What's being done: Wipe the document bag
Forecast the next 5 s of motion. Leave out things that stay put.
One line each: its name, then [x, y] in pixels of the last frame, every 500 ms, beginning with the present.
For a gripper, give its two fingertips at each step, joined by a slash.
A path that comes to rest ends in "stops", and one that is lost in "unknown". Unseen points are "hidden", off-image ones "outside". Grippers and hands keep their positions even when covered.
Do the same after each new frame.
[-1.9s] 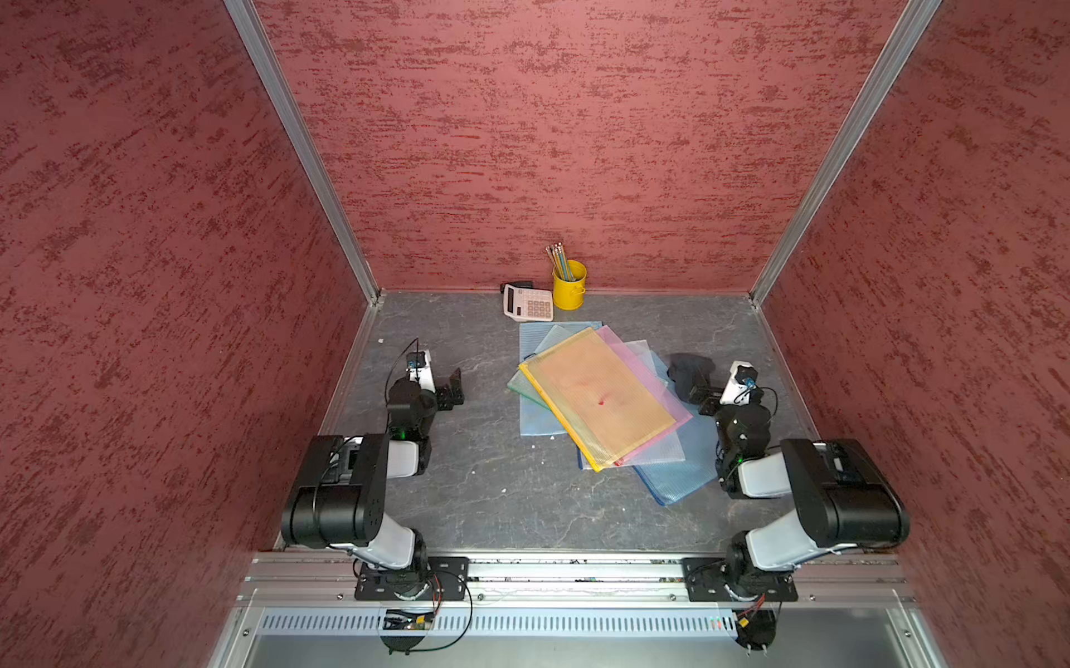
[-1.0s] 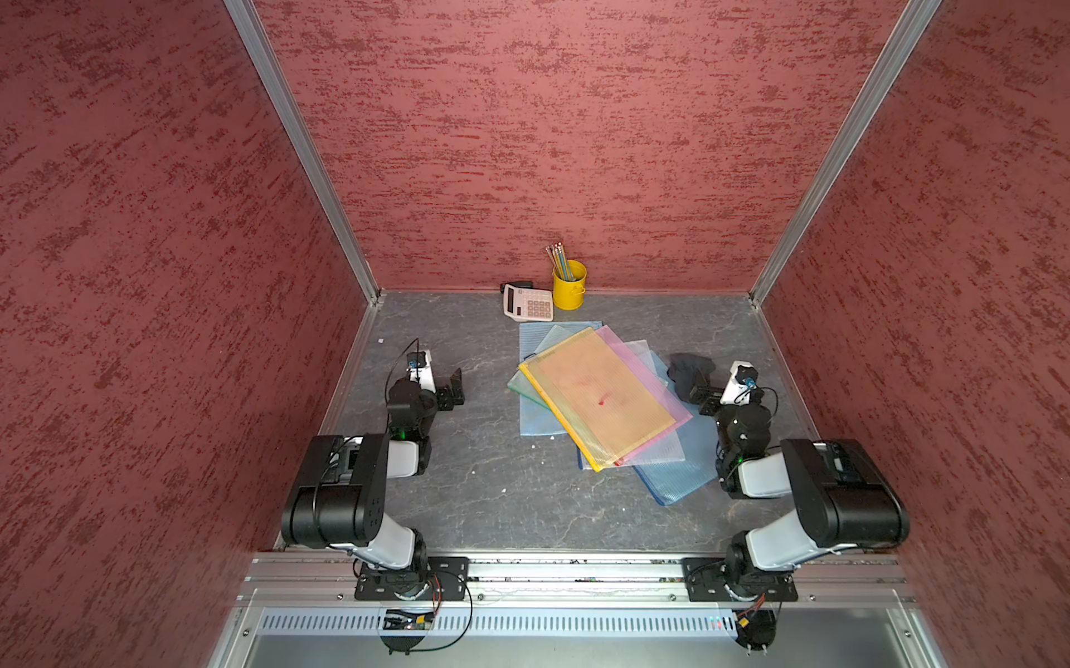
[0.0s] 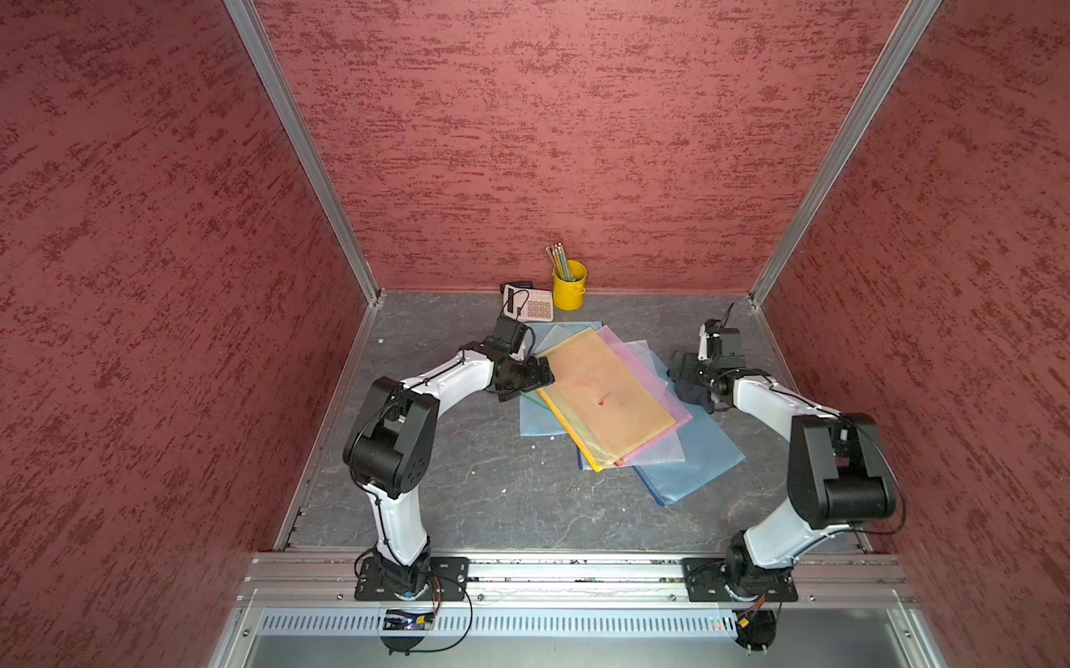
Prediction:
yellow document bag: [602, 397] [607, 397] [610, 396] [615, 396] [621, 397] [628, 398] [619, 396] [600, 424] [588, 450] [582, 462] [585, 468]
dark gray cloth: [692, 379] [692, 379] [692, 379] [697, 379] [697, 379] [697, 379] [708, 355] [649, 364] [590, 429] [589, 476] [578, 464]
pink document bag: [615, 396] [617, 396] [619, 396] [619, 396] [623, 397] [627, 397] [630, 397] [627, 396] [626, 399] [630, 408] [632, 412]
robot's left gripper: [521, 391]/[553, 379] [534, 387]/[559, 374] [552, 379]/[554, 377] [556, 375]/[559, 373] [555, 384]/[570, 374] [572, 386]/[575, 384] [579, 368]/[580, 367] [556, 386]/[557, 385] [543, 414]/[544, 414] [537, 429]/[537, 429] [535, 432]/[536, 432]
robot's right gripper: [673, 362]/[710, 367] [670, 374]/[706, 379] [676, 379]/[703, 383] [686, 379]/[701, 382] [685, 379]/[698, 382] [684, 379]/[696, 381] [695, 371]/[707, 372] [650, 335]/[661, 334] [574, 457]/[584, 456] [578, 498]/[588, 499] [579, 454]/[590, 455]

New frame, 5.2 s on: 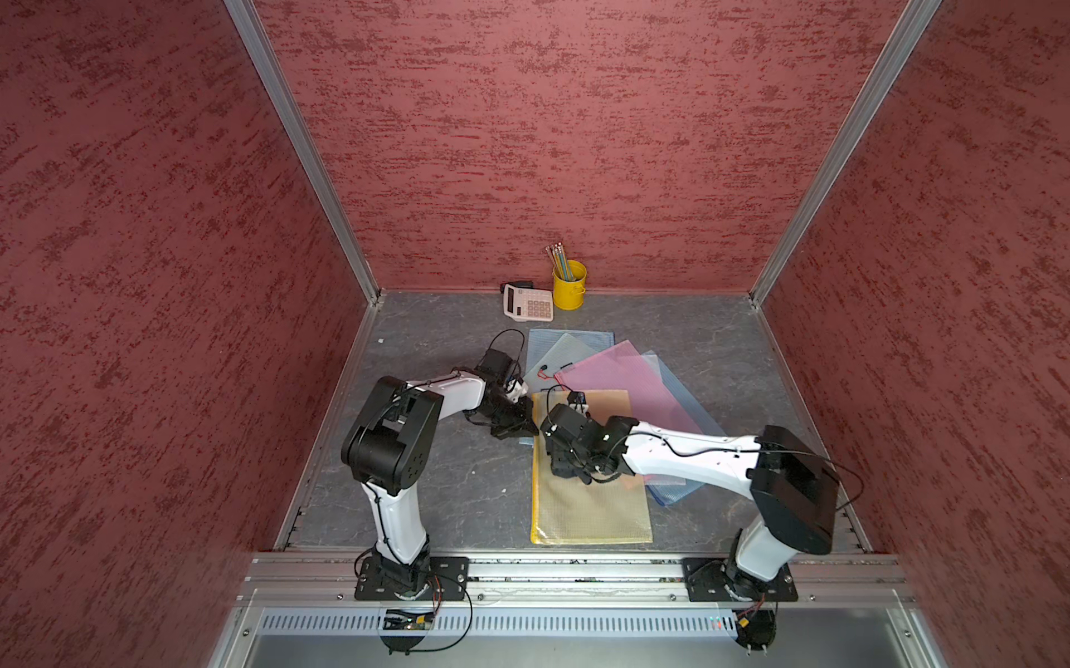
yellow document bag: [588, 468] [585, 466] [583, 464] [580, 464] [577, 461] [572, 461] stops
dark gray cloth: [567, 449] [585, 473] [564, 451] [564, 459] [568, 415] [610, 404] [556, 425] [566, 460] [581, 466] [561, 439] [547, 437]
robot's right gripper: [557, 453]/[567, 453] [579, 498]/[590, 499] [534, 446]/[545, 446] [571, 518]/[583, 518] [536, 406]/[547, 406] [612, 408]/[622, 410] [541, 464]/[552, 462] [571, 515]/[582, 518] [564, 441]/[575, 442] [577, 467]/[588, 468] [589, 456]/[602, 457]

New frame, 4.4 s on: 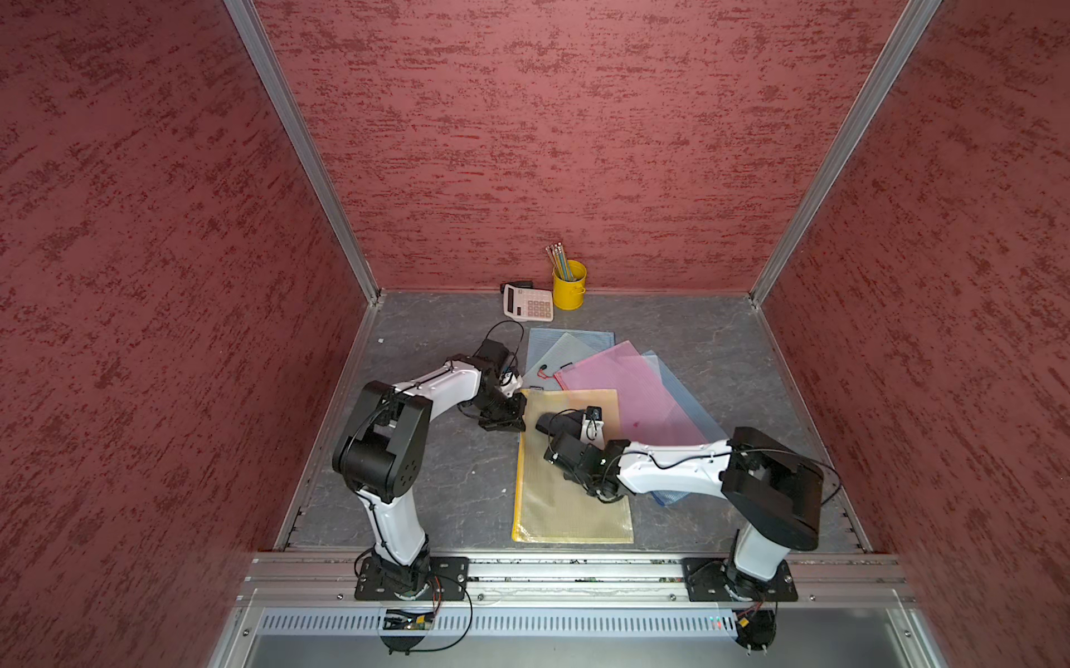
yellow document bag: [570, 466] [568, 465] [565, 464] [565, 464] [565, 464] [565, 464] [567, 464] [547, 454] [438, 412] [468, 458] [480, 459]
dark gray cloth: [563, 439] [550, 438] [537, 436] [541, 416] [545, 396] [594, 412] [560, 436] [625, 416] [617, 406] [635, 411] [649, 436]
robot's left gripper: [523, 429]/[524, 429] [518, 424]/[519, 424] [519, 427]/[520, 427] [518, 428]/[519, 427] [519, 428]/[519, 428] [519, 428]/[520, 427] [519, 427]/[520, 427] [504, 411]/[505, 411] [426, 355]/[428, 355] [514, 416]/[526, 421] [510, 397]/[546, 398]
robot's right gripper: [575, 460]/[586, 461] [608, 481]/[621, 482] [545, 459]/[556, 458] [592, 475]/[604, 476] [555, 411]/[566, 410] [586, 409]/[599, 409] [570, 458]/[582, 458] [618, 405]/[632, 408] [621, 397]/[635, 398] [639, 401]/[653, 402] [639, 394]/[653, 395]

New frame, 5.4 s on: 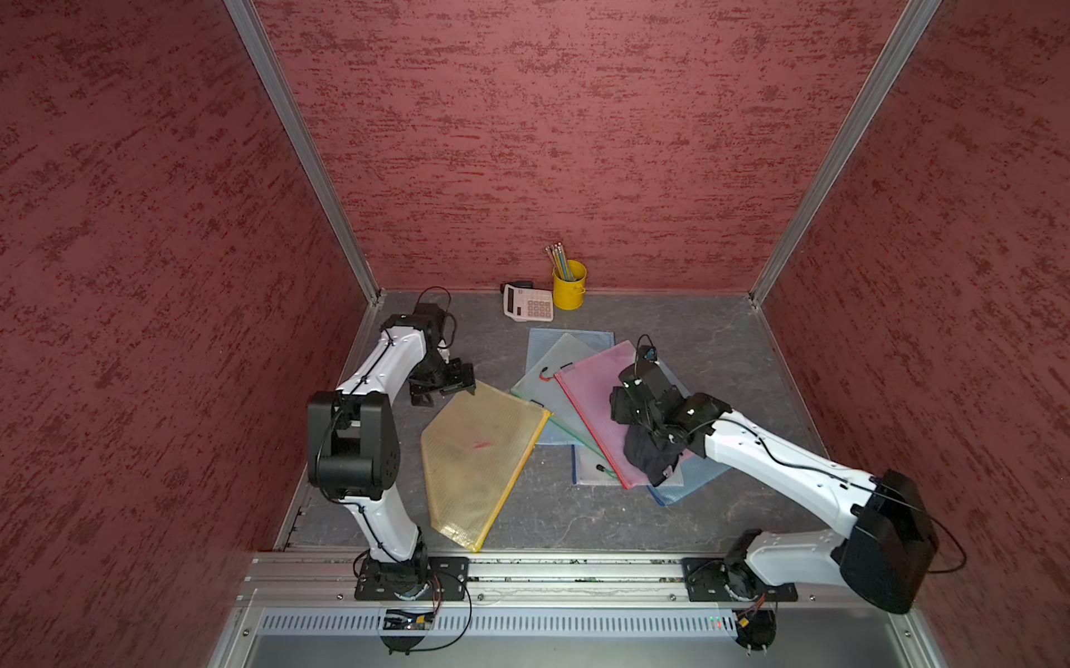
yellow document bag: [480, 459] [481, 460] [494, 468] [512, 484] [515, 483] [515, 456] stops
dark gray cloth: [645, 436] [646, 439] [648, 439] [644, 431] [640, 404] [596, 385] [515, 428] [532, 443] [531, 428] [517, 428] [540, 434]
robot's left gripper: [435, 404]/[473, 393] [434, 410]/[470, 401] [455, 419]/[480, 410] [480, 433]/[491, 427] [486, 425]/[486, 425] [475, 409]/[475, 409] [478, 412]/[478, 411] [476, 421]/[476, 420] stops
robot's right gripper: [611, 398]/[637, 399] [625, 421]/[663, 426] [638, 435]/[654, 437] [640, 419]/[642, 419] [636, 392]/[639, 392] [593, 377]/[596, 376] [504, 422]/[506, 421] [530, 451]/[532, 450] [507, 398]/[510, 398] [522, 425]/[524, 425] [545, 427]/[547, 427]

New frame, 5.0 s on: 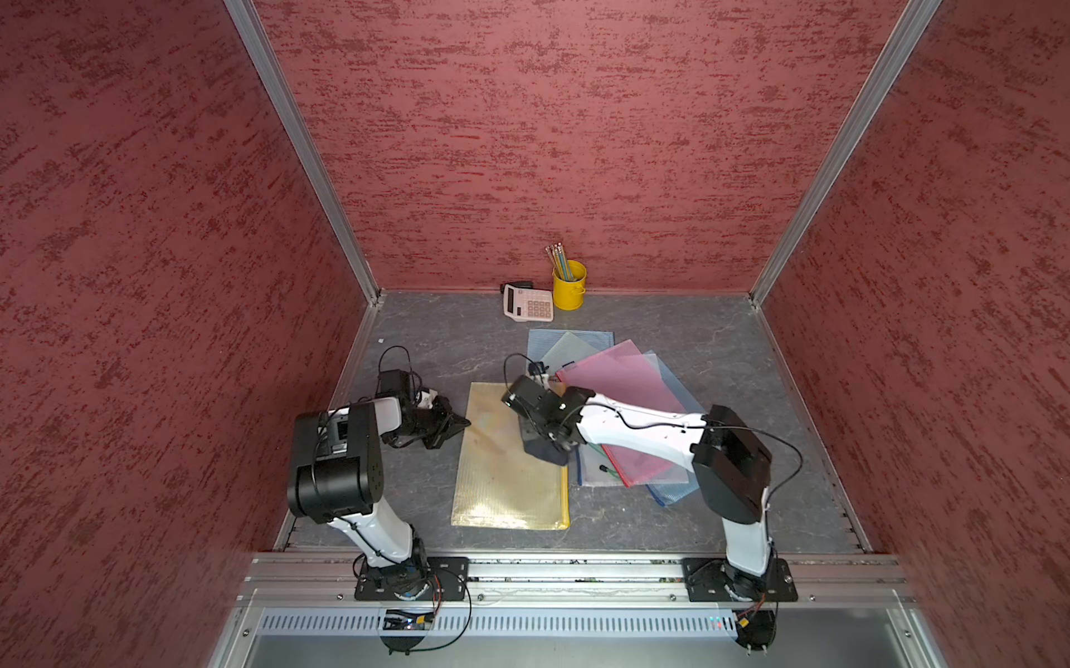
dark gray cloth: [542, 434] [500, 419] [560, 426] [548, 454] [536, 482] [524, 454] [529, 430] [532, 433] [500, 400] [534, 401] [517, 402]
robot's right gripper: [534, 418]/[537, 417] [505, 416]/[507, 415] [567, 424]/[570, 424] [466, 443]/[469, 441] [509, 482]/[512, 481] [510, 410]/[513, 409] [538, 449]/[540, 449] [552, 428]/[555, 427] [500, 415]/[503, 414] [568, 405]/[571, 405] [502, 385]/[505, 385]

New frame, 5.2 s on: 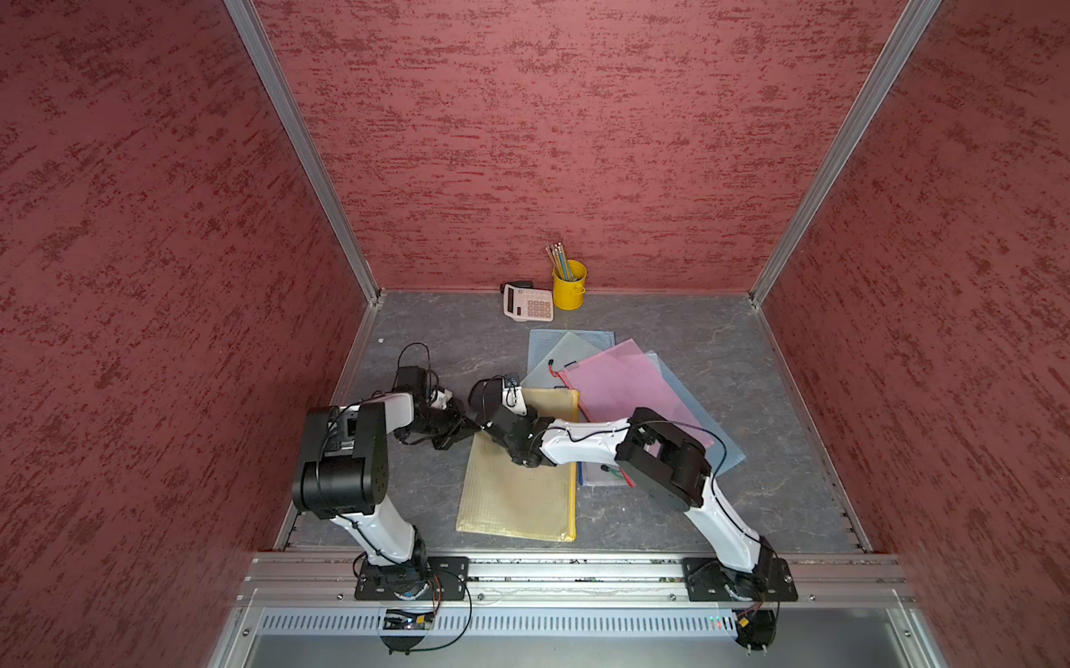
dark gray cloth: [490, 406] [518, 400] [474, 399] [484, 424] [497, 447] [511, 468] [529, 456] [547, 436] [547, 436] [540, 437] [470, 481]
robot's left gripper: [480, 430]/[480, 429] [480, 429]/[480, 428] [479, 434]/[479, 433] [481, 432]/[481, 431] [483, 433]/[483, 432] [483, 432]/[483, 431] [482, 431]/[482, 430] [478, 424]/[486, 410] [488, 408]/[493, 402] stops
robot's right gripper: [510, 407]/[512, 406] [571, 389]/[573, 389] [468, 410]/[471, 409] [487, 429]/[490, 428] [482, 453]/[484, 451] [498, 486]/[500, 484] [560, 434]/[562, 433] [547, 428]/[550, 428] [546, 428]/[548, 427] [533, 424]/[535, 422] [469, 486]/[471, 484]

